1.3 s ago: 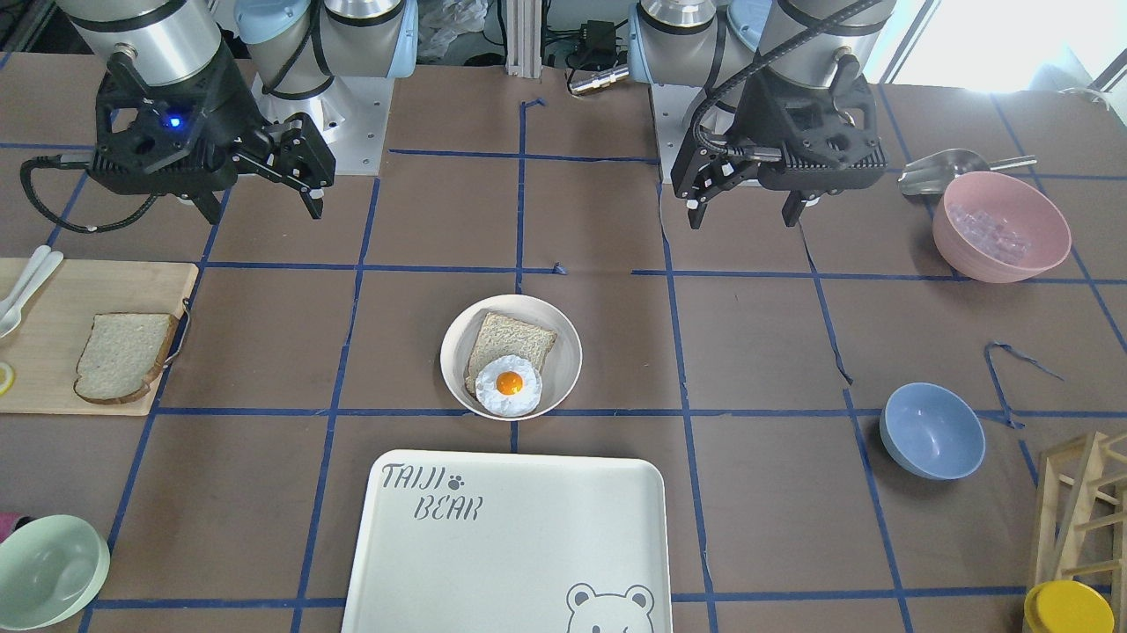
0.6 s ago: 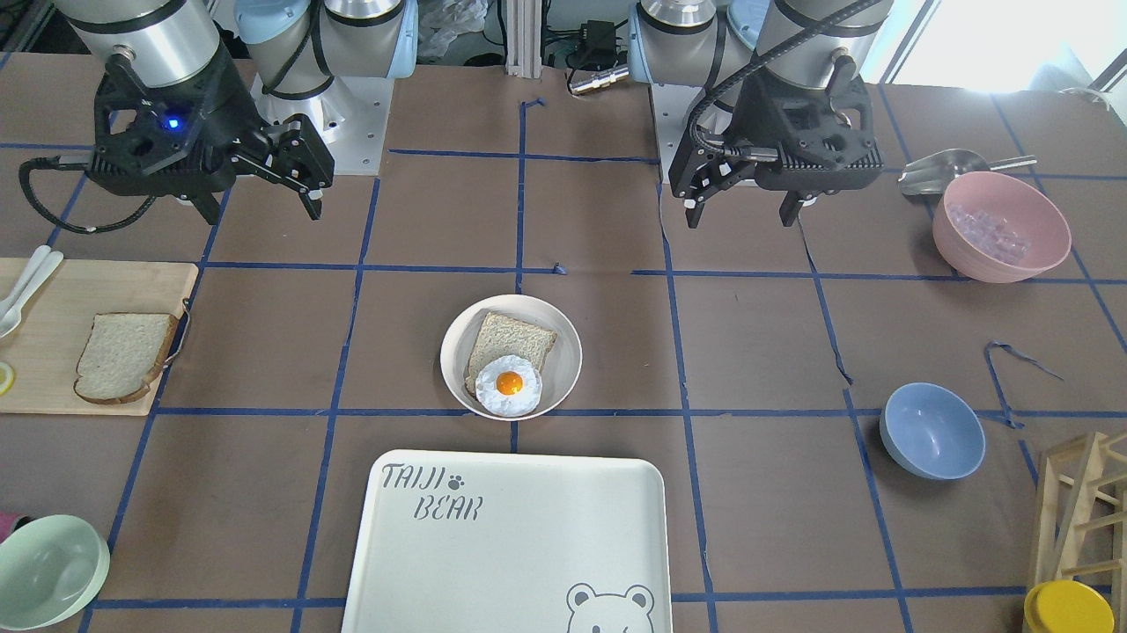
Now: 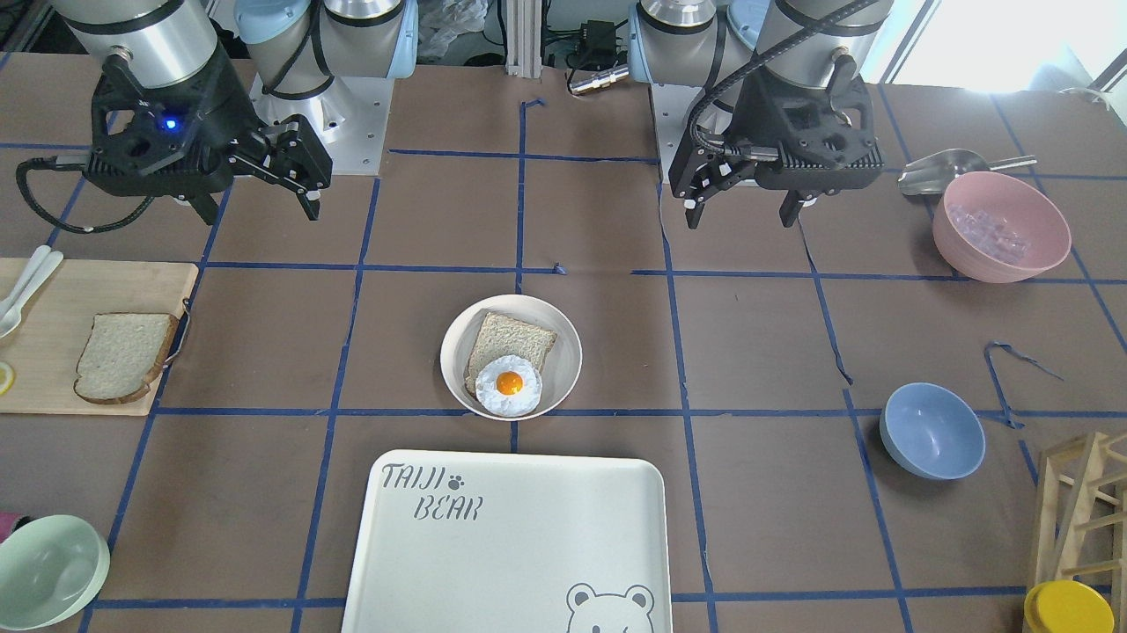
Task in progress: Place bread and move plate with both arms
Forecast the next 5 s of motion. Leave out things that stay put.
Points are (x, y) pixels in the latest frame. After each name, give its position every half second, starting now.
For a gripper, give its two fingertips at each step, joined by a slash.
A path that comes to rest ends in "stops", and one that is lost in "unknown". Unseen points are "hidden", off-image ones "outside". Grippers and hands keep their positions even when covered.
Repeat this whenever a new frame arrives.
robot's right gripper: (312, 214)/(220, 218) (311, 215)/(220, 219) (306, 217)/(214, 221) (302, 214)/(209, 219) (272, 224)/(178, 231) (133, 283)/(61, 296) (80, 342)/(20, 355) (103, 362)/(48, 373) (121, 351)/(67, 361) (124, 347)/(75, 356) (127, 349)/(89, 356)

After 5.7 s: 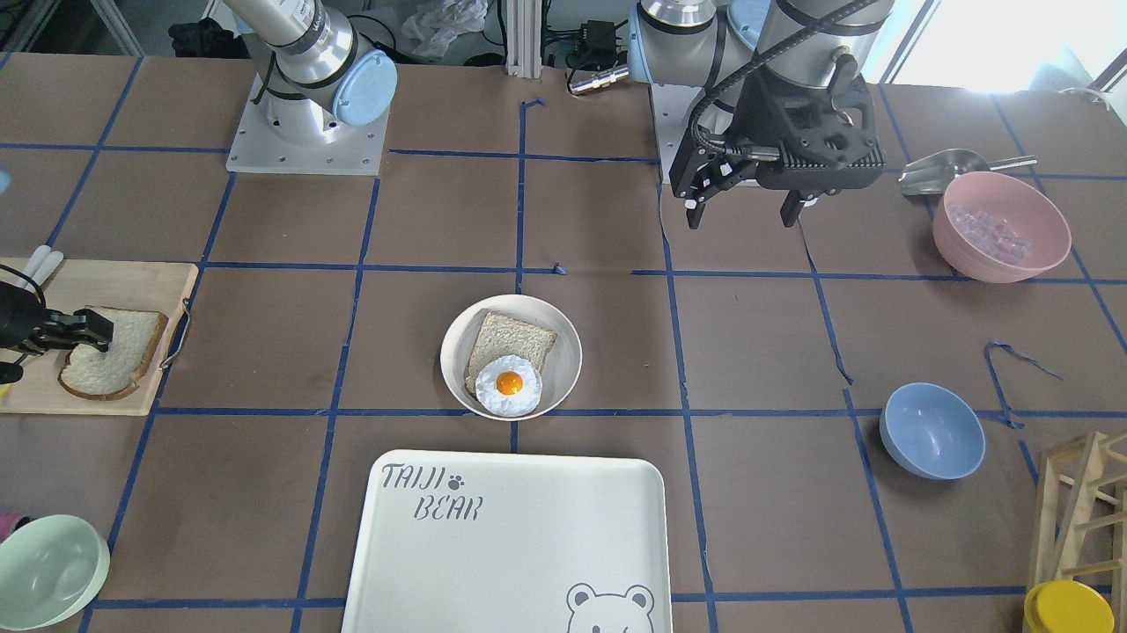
bread slice with brown crust: (113, 353) (90, 344) (68, 335) (73, 322) (192, 316) (362, 315) (495, 316) (543, 327) (557, 341) stops
robot's right gripper: (113, 346)/(99, 348) (96, 337)/(96, 337) (89, 315)/(89, 315) (92, 304)/(92, 304) (189, 301)/(189, 301) (420, 283)/(420, 283) (537, 281)/(537, 281) (564, 303)/(564, 303) (569, 318)/(569, 318) (570, 325)/(570, 325) (572, 329)/(572, 329)

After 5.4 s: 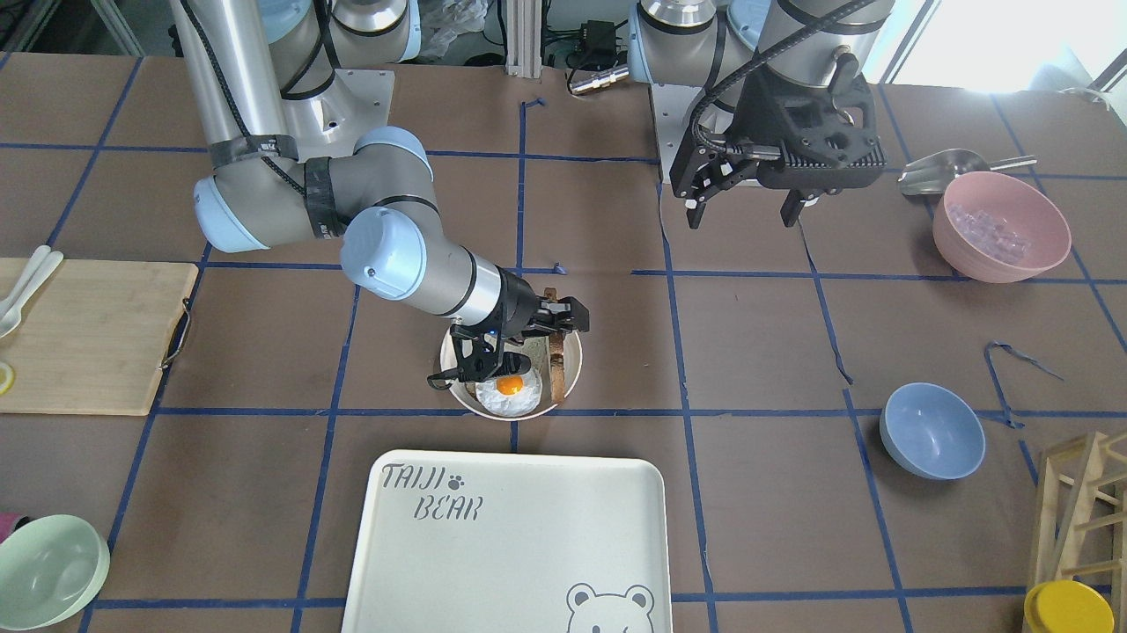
bread slice with brown crust: (557, 350) (539, 358) (526, 364) (523, 363) (521, 362) (521, 362) (521, 362) (523, 363) (525, 364) (528, 381) (534, 471)
round white plate: (511, 357) (511, 357) (511, 357) (511, 357) (511, 357) (511, 357) (511, 357) (512, 358) (514, 359) (517, 379) (520, 468)
pale bread slice: (509, 353) (509, 353) (509, 353) (509, 353) (509, 353) (509, 353) (509, 353) (510, 354) (511, 355) (512, 377) (513, 466)
fried egg: (509, 385) (509, 385) (509, 385) (509, 385) (509, 385) (509, 385) (509, 385) (510, 386) (511, 387) (514, 410) (517, 507)
robot's left gripper: (779, 222)/(695, 223) (779, 223)/(695, 223) (779, 222)/(695, 223) (754, 232)/(672, 229) (678, 294)/(610, 289) (639, 335)/(581, 330) (618, 356)/(567, 353) (594, 360)/(563, 357) (577, 359)/(574, 359) (583, 371)/(581, 371) (598, 458)/(595, 458)
robot's right gripper: (569, 333)/(569, 333) (551, 345)/(532, 349) (525, 358)/(476, 363) (491, 366)/(432, 372) (399, 342)/(325, 354) (310, 263)/(220, 274) (296, 244)/(198, 251) (301, 245)/(203, 246) stops

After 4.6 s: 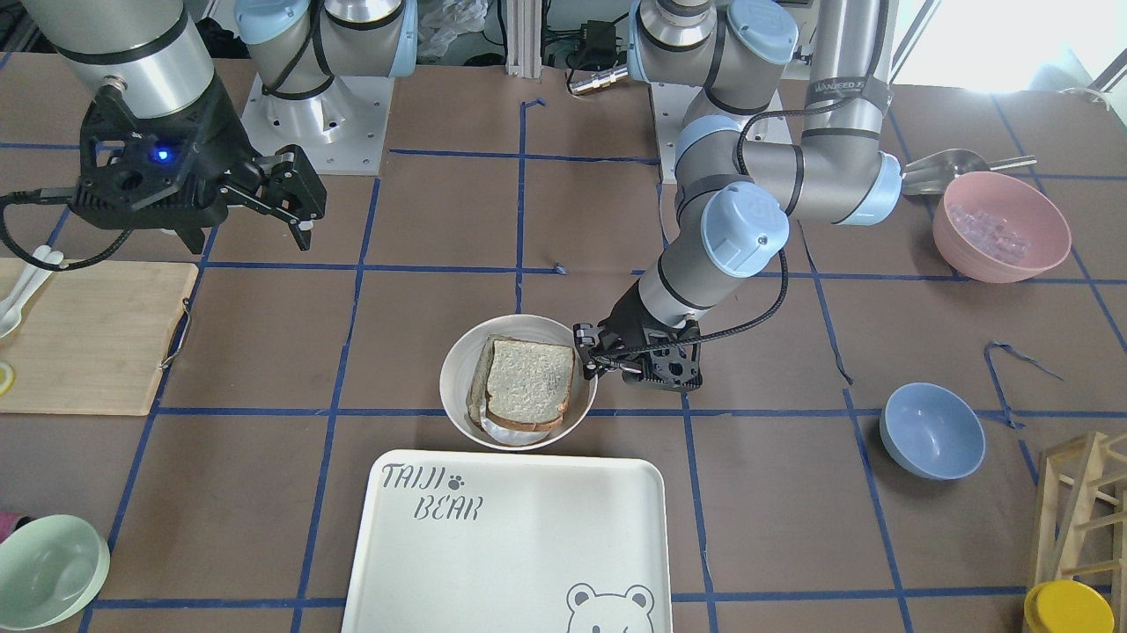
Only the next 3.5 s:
bread slice with brown crust: (528, 383) (534, 486) (537, 543) (537, 557) stops
round white plate: (518, 382) (520, 483) (517, 541) (512, 556) stops
pale bread slice: (512, 380) (514, 481) (512, 540) (509, 556) stops
fried egg: (514, 413) (518, 523) (519, 585) (519, 600) stops
robot's left gripper: (587, 380)/(584, 380) (598, 471)/(596, 471) (593, 530)/(590, 531) (612, 524)/(577, 526) (659, 422)/(589, 424) (715, 260)/(638, 259) (758, 210)/(678, 207) (774, 228)/(692, 225)

